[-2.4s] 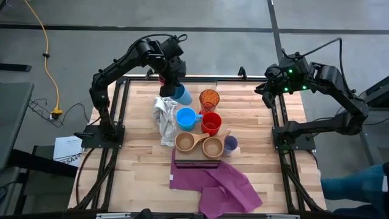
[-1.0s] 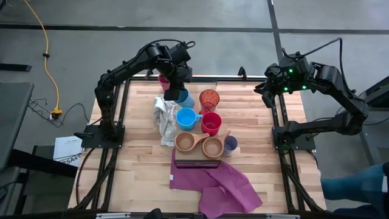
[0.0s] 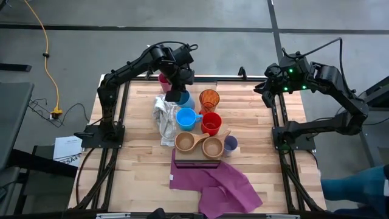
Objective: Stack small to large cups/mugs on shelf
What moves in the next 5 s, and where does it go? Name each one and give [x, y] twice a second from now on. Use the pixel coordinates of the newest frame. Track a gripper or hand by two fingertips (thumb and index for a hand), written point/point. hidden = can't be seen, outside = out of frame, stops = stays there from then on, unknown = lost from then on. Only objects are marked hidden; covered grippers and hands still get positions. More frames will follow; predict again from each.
robot's left gripper: [185, 92]/[185, 92] [187, 93]/[186, 94] [186, 94]/[186, 94] [187, 93]/[186, 94] [187, 93]/[186, 95] [187, 94]/[186, 96] [188, 93]/[187, 96] [194, 83]/[193, 86] [177, 74]/[177, 77] [155, 69]/[155, 73] [148, 87]/[148, 91]
robot's right gripper: [253, 90]/[255, 88] [253, 90]/[255, 88] [253, 90]/[255, 88] [253, 90]/[254, 88] [253, 90]/[254, 88] [253, 90]/[255, 88] [253, 90]/[255, 88] [253, 90]/[255, 88] [255, 91]/[256, 89] [254, 85]/[255, 82] [254, 106]/[254, 105]

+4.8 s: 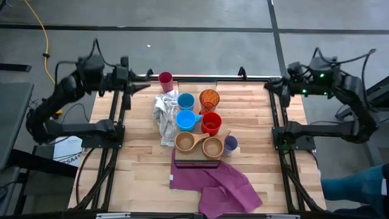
robot's left gripper: [150, 80]/[151, 84] [146, 90]/[146, 93] [144, 90]/[145, 93] [142, 94]/[143, 96] [133, 98]/[134, 101] [130, 100]/[131, 103] stops
robot's right gripper: [261, 86]/[262, 84] [246, 127]/[246, 125] [243, 142]/[243, 140] [239, 153]/[239, 150] [231, 150]/[230, 147] [233, 150]/[233, 147] [233, 152]/[233, 148] [233, 153]/[232, 149] [233, 154]/[233, 151] [231, 154]/[231, 148] [230, 154]/[230, 149]

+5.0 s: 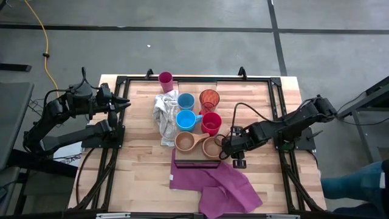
lavender plastic cup: hidden hidden hidden hidden hidden hidden [236, 156] [239, 148] [248, 124] [259, 93] [266, 67]
robot's left gripper: [130, 101]/[131, 104] [130, 101]/[131, 104] [130, 101]/[131, 104] [130, 101]/[131, 104] [130, 101]/[131, 104] [131, 101]/[131, 104] [131, 101]/[131, 104] [131, 101]/[131, 104] [131, 98]/[132, 101] [133, 90]/[134, 93] [148, 85]/[149, 88]
robot's right gripper: [230, 154]/[230, 149] [229, 152]/[229, 147] [230, 152]/[230, 150] [231, 152]/[231, 152] [233, 156]/[233, 156] [237, 162]/[237, 162] [237, 164]/[237, 164] [241, 153]/[241, 153] [252, 136]/[252, 136] [260, 108]/[260, 108] [278, 75]/[278, 75]

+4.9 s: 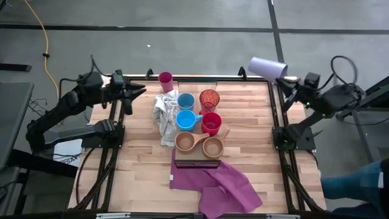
lavender plastic cup: [267, 69] [260, 61] [253, 53] [244, 47] [228, 51] [218, 64] [215, 72] [213, 75] [212, 78] [211, 80] [213, 82]
robot's left gripper: [145, 86]/[146, 89] [154, 85]/[154, 87] [155, 85]/[155, 88] [155, 85]/[156, 88] [155, 86]/[156, 89] stops
robot's right gripper: [274, 80]/[274, 80] [282, 65]/[282, 65] [278, 57]/[278, 57] [251, 52]/[251, 52] [236, 54]/[236, 54] [225, 65]/[225, 65] [221, 73]/[221, 73] [218, 77]/[218, 77] [215, 82]/[215, 82] stops

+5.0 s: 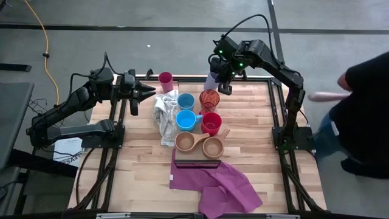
human hand: outside outside [365, 90]/[368, 94] [362, 81]/[365, 84] [360, 73]/[363, 76] [361, 73]/[364, 76] [360, 73]/[363, 75] stops

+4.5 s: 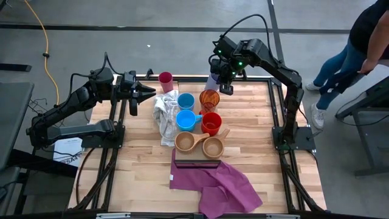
robot's left gripper: [156, 90]/[156, 93] [156, 90]/[156, 93] [156, 90]/[156, 93] [156, 90]/[156, 93] [156, 90]/[156, 93] [156, 90]/[156, 93] [156, 90]/[156, 93] [156, 91]/[156, 93] [156, 91]/[156, 93] [156, 90]/[156, 93] [165, 92]/[165, 95]
robot's right gripper: [216, 84]/[216, 84] [217, 84]/[217, 84] [217, 84]/[217, 84] [217, 84]/[217, 84] [216, 85]/[216, 85] [216, 85]/[216, 85] [216, 85]/[216, 84] [215, 85]/[215, 84] [214, 87]/[214, 86] [211, 87]/[211, 86] [195, 67]/[195, 65]

